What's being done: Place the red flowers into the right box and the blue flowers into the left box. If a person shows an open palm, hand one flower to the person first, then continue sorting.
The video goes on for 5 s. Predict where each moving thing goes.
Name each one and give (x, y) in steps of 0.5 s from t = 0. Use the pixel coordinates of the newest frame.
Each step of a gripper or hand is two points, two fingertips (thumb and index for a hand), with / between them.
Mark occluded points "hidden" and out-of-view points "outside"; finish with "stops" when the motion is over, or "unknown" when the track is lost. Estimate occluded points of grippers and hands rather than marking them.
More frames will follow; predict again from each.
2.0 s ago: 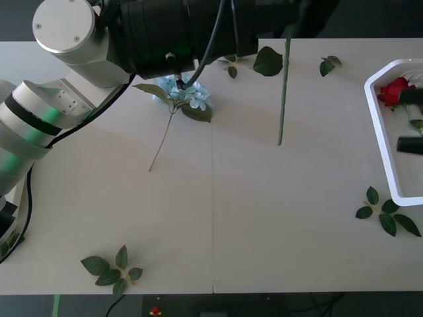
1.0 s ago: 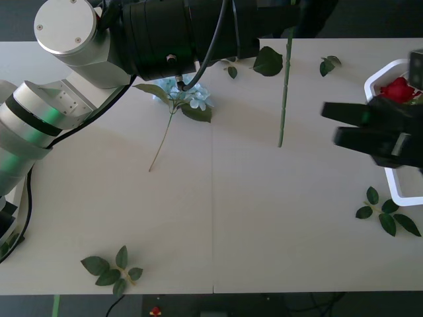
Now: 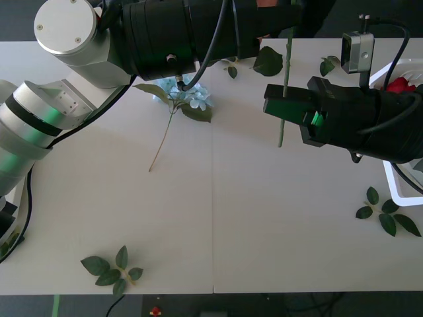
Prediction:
long green-stemmed flower: (287, 71) (287, 70) (287, 69) (293, 61) (313, 38) (333, 15) (339, 5) hidden hidden hidden hidden
left gripper: (301, 14)/(299, 17) (303, 14)/(299, 17) (309, 13)/(294, 19) (317, 13)/(288, 21) (317, 13)/(288, 21) (317, 14)/(288, 22) (317, 14)/(288, 22) (317, 14)/(288, 22) (305, 19)/(277, 27) (223, 39)/(204, 44) (200, 75)/(185, 72)
right gripper: (266, 91)/(264, 106) (266, 94)/(264, 97) (266, 91)/(264, 95) (273, 82)/(271, 84) (295, 54)/(294, 56) (318, 26)/(316, 28) (326, 14)/(319, 20) (325, 16)/(308, 27) (312, 18)/(293, 42) (346, 53)/(339, 87) (364, 81)/(371, 126)
human hand: (243, 3)/(250, 37) (244, 3)/(252, 41) (245, 3)/(254, 42) (250, 5)/(260, 45) (270, 10)/(283, 54) (289, 16)/(306, 64) (301, 19)/(322, 68) outside outside outside outside

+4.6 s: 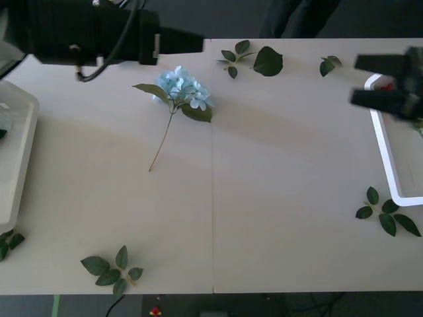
blue hydrangea: (180, 99) (180, 99) (180, 99) (180, 99) (180, 99) (180, 99) (181, 99) (180, 64) (174, 11) (172, 4) hidden
left gripper: (204, 44)/(186, 48) (199, 83)/(184, 79) (191, 107)/(177, 97) (180, 120)/(165, 107) (179, 132)/(160, 119) (187, 136)/(162, 127) (179, 133)/(164, 129) (170, 100)/(166, 98) (167, 53)/(162, 52) outside outside
right gripper: (355, 62)/(351, 97) (366, 85)/(376, 133) (371, 94)/(387, 148) stops
human hand: outside outside outside outside (260, 6)/(271, 57) (259, 7)/(269, 57) (255, 8)/(264, 58) (252, 9)/(260, 58) (241, 6)/(248, 54) (221, 1)/(225, 45) outside

